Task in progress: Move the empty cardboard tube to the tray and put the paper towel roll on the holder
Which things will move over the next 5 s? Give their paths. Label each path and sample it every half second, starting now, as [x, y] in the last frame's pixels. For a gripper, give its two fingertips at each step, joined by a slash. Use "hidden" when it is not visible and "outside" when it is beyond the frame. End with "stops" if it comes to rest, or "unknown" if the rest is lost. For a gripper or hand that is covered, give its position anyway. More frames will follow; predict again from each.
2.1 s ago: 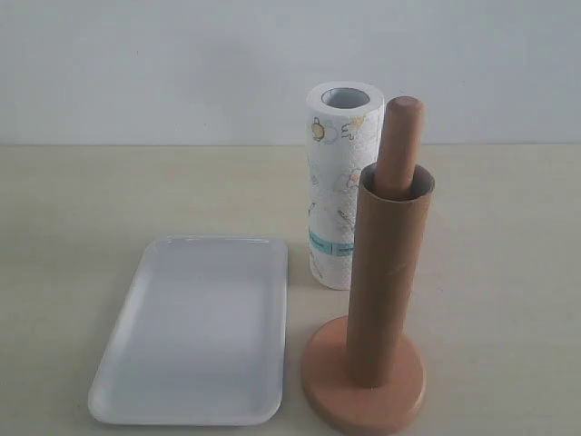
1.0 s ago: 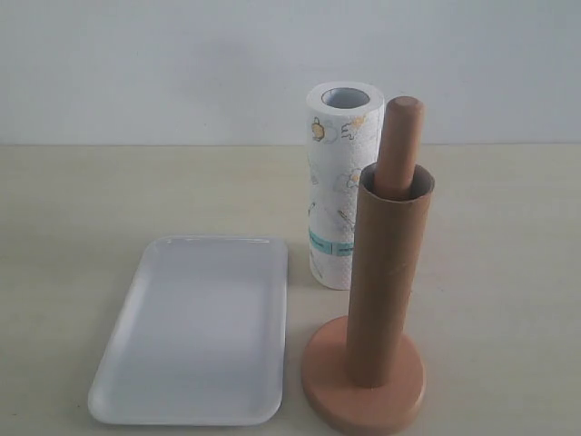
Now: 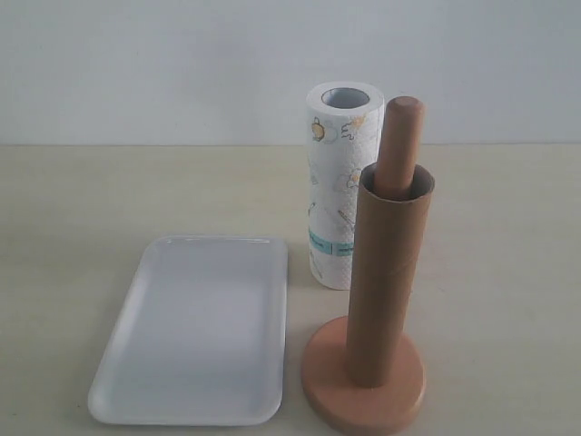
robot's left gripper: outside outside outside outside outside outside outside outside outside outside [155, 257]/[156, 263]

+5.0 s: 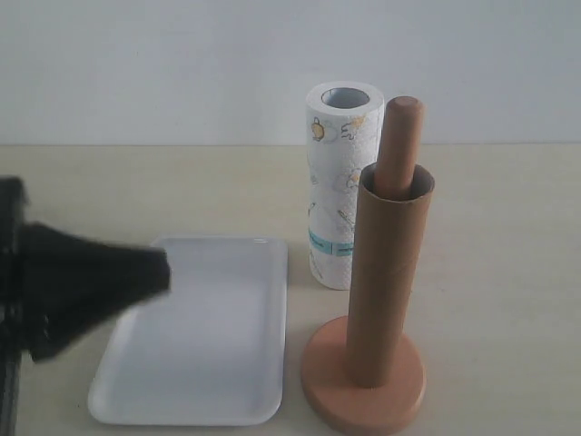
brown cardboard tube: [385, 276] [385, 276] [385, 276] [385, 276] [385, 276] hidden hidden hidden hidden [166, 300] [175, 297]
robot's left gripper: [155, 257]/[156, 263] [205, 318]/[205, 323] [222, 260]/[230, 296] [318, 240]/[348, 296] [385, 228]/[425, 282] [410, 164]/[439, 194] outside outside [63, 195]/[124, 201] [178, 255]/[221, 248] [194, 277]/[234, 270]

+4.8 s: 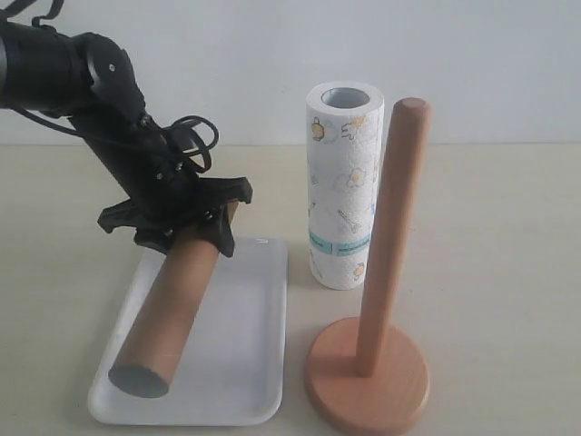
brown cardboard tube: [176, 297] [173, 296] [170, 296] [169, 298] [177, 309] [193, 319] [186, 316] [191, 319] [194, 320] [187, 316] [188, 318]
robot's left gripper: [192, 261]/[233, 253] [199, 284]/[237, 279] [191, 287]/[244, 281] [170, 245]/[212, 241] [174, 267]/[218, 261] [182, 194]/[195, 193] [176, 116]/[180, 116] [69, 27]/[74, 28] outside outside outside

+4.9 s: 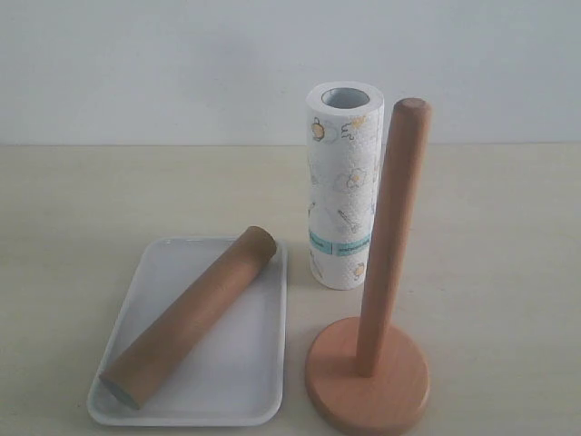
robot's right gripper: outside outside outside outside outside outside outside [549, 210]/[549, 210] [538, 150]/[538, 150] [479, 120]/[479, 120] [417, 189]/[431, 182]

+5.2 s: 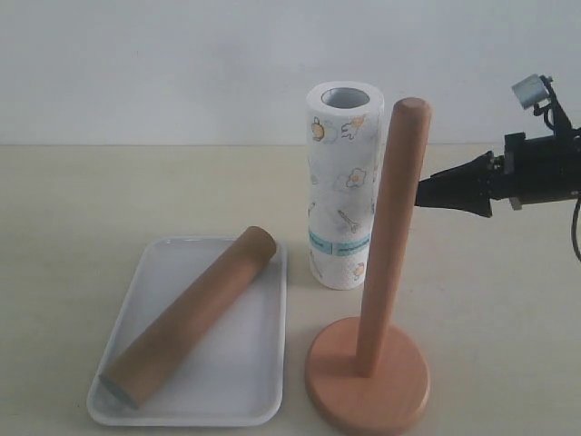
printed white paper towel roll: [343, 184] [341, 183] [339, 181] [339, 180] [340, 176] [384, 102] [497, 29] [493, 31] [453, 38] [404, 45] [408, 47]
robot's right gripper: [410, 193]/[430, 182] [378, 221]/[388, 168] [332, 192]/[358, 139] [325, 197]/[352, 158] [328, 178]/[350, 155] [375, 94]/[404, 73] outside outside outside outside outside

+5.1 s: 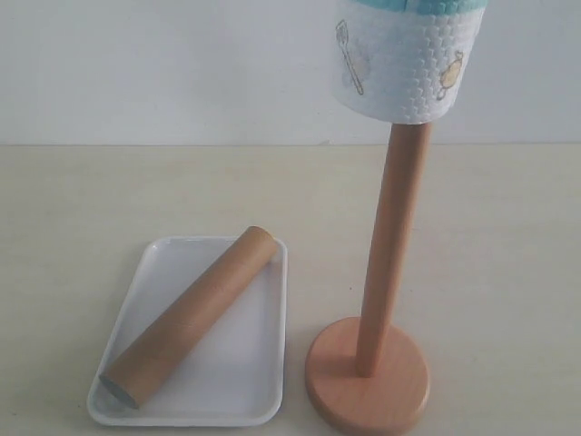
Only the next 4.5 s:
printed white paper towel roll: [409, 47] [411, 48] [413, 50] [415, 52] [426, 77] [432, 141] [450, 193] [430, 218] [409, 243] [390, 266]
wooden paper towel holder: [380, 294] [380, 294] [380, 294] [380, 294] [380, 294] [382, 292] [405, 279] [401, 280] [396, 281] [392, 286]
robot's right gripper: outside outside outside outside outside [402, 155]/[460, 105] [417, 230]/[476, 176] [384, 250]/[432, 215] [369, 271]/[412, 231] [350, 315]/[400, 234]

